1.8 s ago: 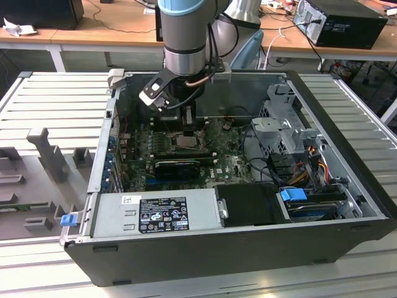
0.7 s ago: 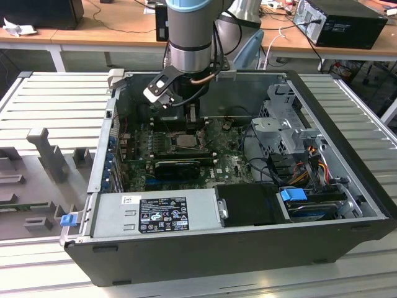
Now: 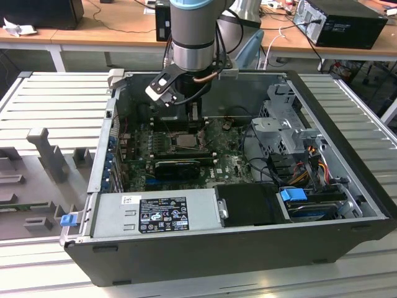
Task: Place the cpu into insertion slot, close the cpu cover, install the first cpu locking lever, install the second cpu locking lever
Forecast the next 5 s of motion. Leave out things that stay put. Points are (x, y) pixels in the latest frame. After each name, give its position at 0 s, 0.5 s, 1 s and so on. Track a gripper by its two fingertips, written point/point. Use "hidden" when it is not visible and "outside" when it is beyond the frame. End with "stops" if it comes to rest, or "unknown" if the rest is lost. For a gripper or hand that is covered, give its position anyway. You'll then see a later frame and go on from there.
gripper: (193, 134)/(193, 134) (193, 128)/(193, 127) (197, 126)/(197, 126) (199, 122)/(199, 122) (209, 122)/(209, 122) (214, 122)/(214, 122) (221, 123)/(221, 123) (226, 126)/(226, 125) (227, 129)/(227, 128) (224, 130)/(224, 130) (221, 130)/(221, 130)

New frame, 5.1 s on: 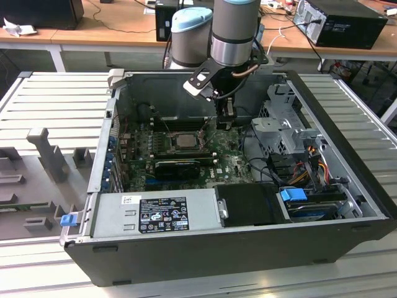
metal cpu locking lever: (210, 138) (208, 137) (208, 137) (205, 136) (203, 135) (202, 135) (201, 135) (199, 135) (196, 136) (191, 140) (187, 144)
gripper: (221, 130)/(221, 130) (219, 130)/(219, 130) (218, 130)/(218, 130) (215, 130)/(215, 130) (210, 130)/(210, 130) (208, 130)/(208, 130) (206, 131)/(206, 130) (204, 131)/(204, 131) (203, 134)/(202, 134) (195, 137)/(195, 137) (188, 139)/(188, 139)

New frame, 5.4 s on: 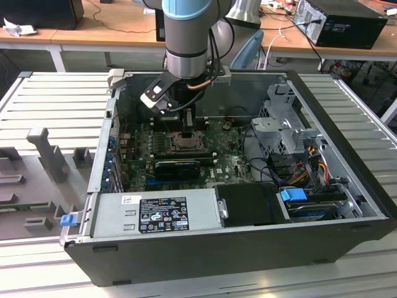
gripper: (187, 139)/(187, 139) (186, 139)/(186, 139) (186, 138)/(186, 138) (186, 131)/(186, 131) (187, 127)/(187, 127) (187, 123)/(187, 123) stops

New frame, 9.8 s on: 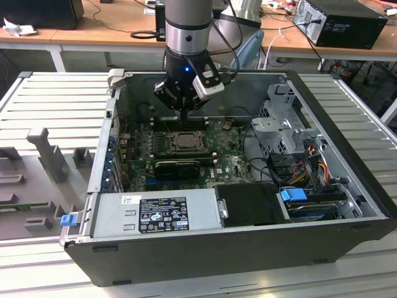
gripper: (184, 124)/(183, 124) (183, 124)/(183, 124) (181, 124)/(181, 124) (181, 124)/(181, 124) (178, 124)/(177, 124) (166, 124)/(165, 124) (156, 125)/(155, 125) (154, 122)/(154, 122) (155, 120)/(155, 120) (159, 120)/(158, 120) (161, 120)/(161, 120)

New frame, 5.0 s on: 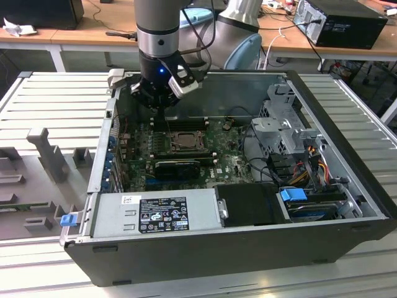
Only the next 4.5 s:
metal cpu locking lever: (167, 122) (169, 122) (171, 122) (175, 123) (182, 126) stops
gripper: (161, 120)/(161, 120) (163, 120)/(163, 120) (168, 121)/(167, 121) (172, 121)/(172, 121) (180, 122)/(179, 122) (187, 122)/(187, 122) (188, 120)/(188, 120) (188, 122)/(188, 122) stops

